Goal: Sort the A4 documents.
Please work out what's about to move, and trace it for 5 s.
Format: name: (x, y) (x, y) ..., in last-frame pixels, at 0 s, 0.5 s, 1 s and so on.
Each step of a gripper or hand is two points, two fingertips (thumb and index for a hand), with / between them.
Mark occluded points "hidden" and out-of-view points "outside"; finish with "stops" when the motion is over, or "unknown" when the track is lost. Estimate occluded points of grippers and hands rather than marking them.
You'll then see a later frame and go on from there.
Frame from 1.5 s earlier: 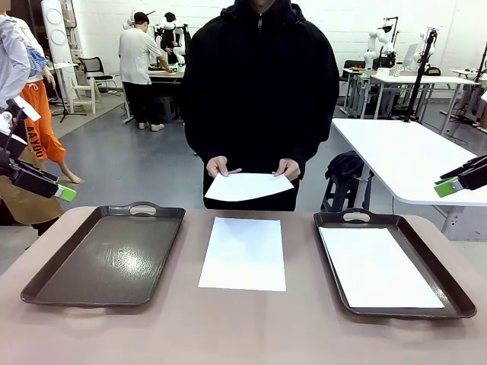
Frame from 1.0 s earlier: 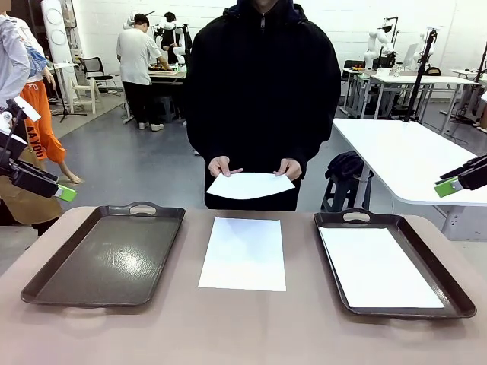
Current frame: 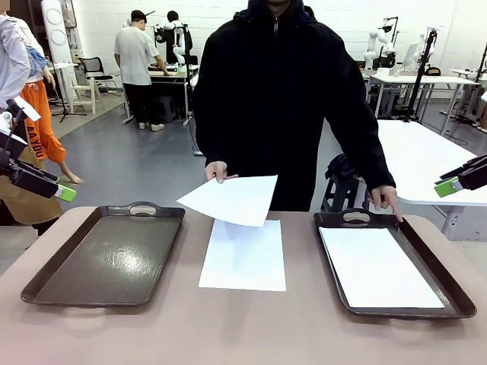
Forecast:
white A4 sheet: (236, 198) (232, 199) (227, 201) stops
hand on the left: (221, 182)/(215, 185) (215, 181)/(210, 185) (209, 181)/(204, 186) (205, 181)/(199, 186) stops
hand on the right: (377, 208)/(401, 221) (370, 207)/(393, 219) (362, 206)/(385, 218) (356, 205)/(379, 217) (356, 206)/(378, 218) (356, 206)/(378, 219) (357, 207)/(378, 219) (355, 207)/(376, 219) (351, 208)/(369, 221) stops
robot's right gripper: (442, 183)/(436, 192) (442, 183)/(436, 192) (439, 185)/(433, 193) (382, 213)/(376, 212) (329, 210)/(321, 197) (299, 201)/(294, 180) (279, 209)/(275, 185) (265, 212)/(262, 186) (255, 211)/(252, 186) (250, 208)/(248, 194) (245, 201)/(245, 198)

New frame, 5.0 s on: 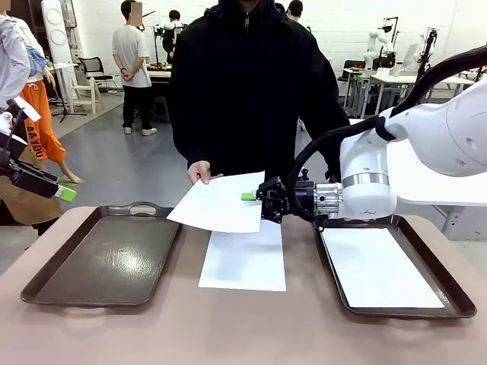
white A4 sheet: (224, 202) (227, 207) (230, 212) (232, 217) (229, 217) (241, 214) (320, 210) (347, 214) (359, 229) (366, 240) (373, 249)
hand on the left: (205, 182)/(199, 187) (205, 191)/(199, 196) (204, 200)/(198, 205) (204, 208)/(197, 214) (201, 208)/(194, 214) stops
hand on the right: (348, 208)/(366, 220) (350, 208)/(369, 220) (351, 208)/(371, 220) (353, 208)/(374, 221) (354, 208)/(374, 221) (354, 208)/(374, 221) (353, 208)/(374, 220) (352, 208)/(373, 219) (354, 207)/(375, 218) (355, 206)/(377, 217) (356, 206)/(378, 216)
robot's right gripper: (245, 201)/(245, 198) (242, 200)/(242, 200) (242, 201)/(242, 201) (243, 201)/(243, 201) (243, 201)/(243, 201) (255, 193)/(255, 192) (331, 190)/(331, 190) (359, 195)/(359, 195) (368, 213)/(368, 213) (378, 227)/(378, 226) (391, 234)/(391, 234)

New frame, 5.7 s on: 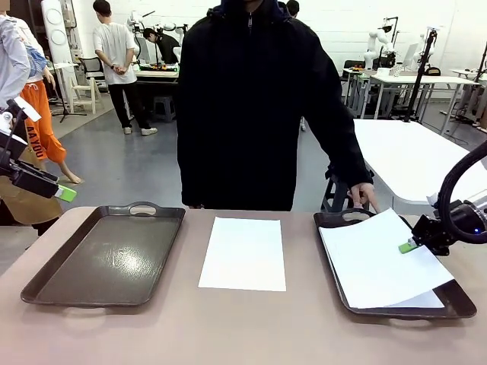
hand on the right: (357, 205)/(380, 214) (357, 205)/(380, 214) (358, 203)/(381, 213) (345, 202)/(361, 209) (312, 202)/(316, 206) (292, 204)/(295, 207) stops
robot's right gripper: (401, 252)/(400, 251) (400, 258)/(400, 258) (400, 258)/(396, 254) (412, 258)/(399, 247) (427, 255)/(403, 240) (427, 256)/(402, 240) (427, 255)/(402, 240) (427, 255)/(402, 240) (424, 242)/(400, 230) (396, 194)/(381, 199) (413, 190)/(409, 199)

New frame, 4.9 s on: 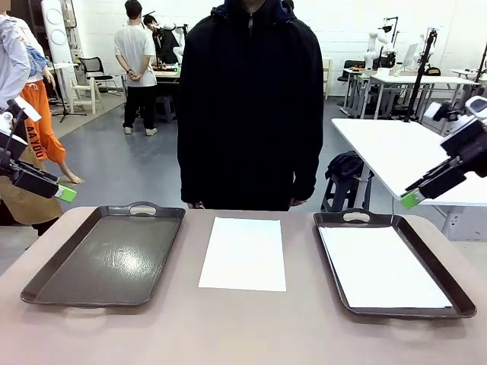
white A4 sheet: (245, 254) (245, 254) (245, 254) (245, 254) (245, 254) (245, 254) (246, 254) (246, 254) (248, 253) (251, 247) (249, 221)
hand on the left: (200, 208)/(194, 214) (200, 208)/(194, 214) (201, 208)/(195, 214) (201, 208)/(195, 214) (211, 198)/(210, 208) (218, 213)/(212, 224) (221, 213)/(215, 224) (224, 212)/(216, 223) (224, 211)/(219, 221) (229, 209)/(227, 216) (232, 198)/(227, 207)
hand on the right: (291, 204)/(294, 207) (292, 204)/(295, 207) (292, 204)/(295, 207) (293, 204)/(296, 207) (294, 201)/(301, 208) (279, 211)/(289, 228) (277, 210)/(285, 226) (276, 210)/(284, 225) (277, 211)/(283, 222) (275, 209)/(284, 214) (279, 192)/(284, 199)
robot's right gripper: (408, 194)/(403, 203) (419, 184)/(416, 190) stops

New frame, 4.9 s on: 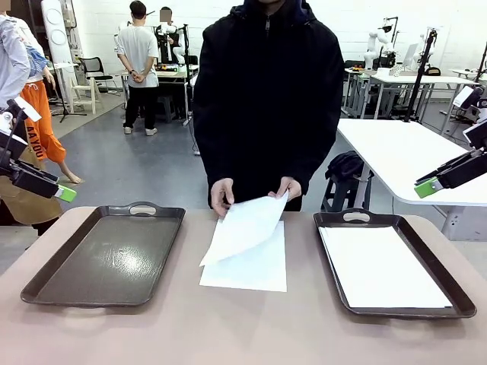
white A4 sheet: (246, 227) (260, 197) (266, 187) (257, 183) (258, 182) (260, 180) (260, 177) (258, 175) (255, 174) stops
hand on the left: (231, 203)/(228, 213) (233, 180)/(226, 184) (236, 173)/(228, 177) (232, 170)/(224, 175) (234, 170)/(225, 175) (216, 175)/(210, 183) (160, 181)/(146, 191) (129, 185)/(109, 195) (126, 189)/(106, 200) stops
hand on the right: (278, 196)/(282, 202) (286, 177)/(292, 184) (285, 172)/(293, 178) (279, 170)/(289, 175) (281, 170)/(290, 175) (286, 171)/(296, 176) (288, 169)/(299, 175) (285, 167)/(296, 173) (280, 165)/(290, 170) stops
robot's left gripper: (71, 196)/(56, 183) (71, 196)/(56, 183) (71, 196)/(56, 183) (71, 196)/(56, 183) (71, 196)/(56, 183) (71, 196)/(56, 183) (71, 196)/(56, 183) (71, 196)/(56, 183) (84, 196)/(67, 185) (147, 168)/(128, 177) (190, 151)/(177, 170)

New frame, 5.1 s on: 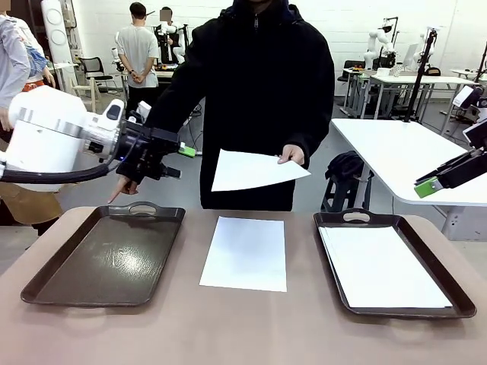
white A4 sheet: (255, 170) (256, 171) (257, 170) (257, 170) (256, 169) (253, 167) (252, 171) (248, 183) (240, 188) (240, 188) (230, 191)
hand on the right: (279, 163)/(290, 167) (280, 163)/(291, 167) (281, 162)/(292, 166) (280, 161)/(292, 166) (279, 161)/(291, 165) (278, 160)/(290, 164) (278, 158)/(289, 163) (282, 176)/(290, 181) (288, 205)/(293, 208) (293, 206)/(297, 209) (294, 207)/(298, 210)
robot's left gripper: (195, 153)/(183, 173) (222, 161)/(210, 184) (232, 158)/(223, 184) (233, 155)/(226, 180) (237, 160)/(235, 173) (236, 164)/(235, 167) (234, 166)/(234, 166) (234, 166)/(234, 166) (234, 166)/(234, 167) (234, 166)/(234, 167) (229, 170)/(229, 171)

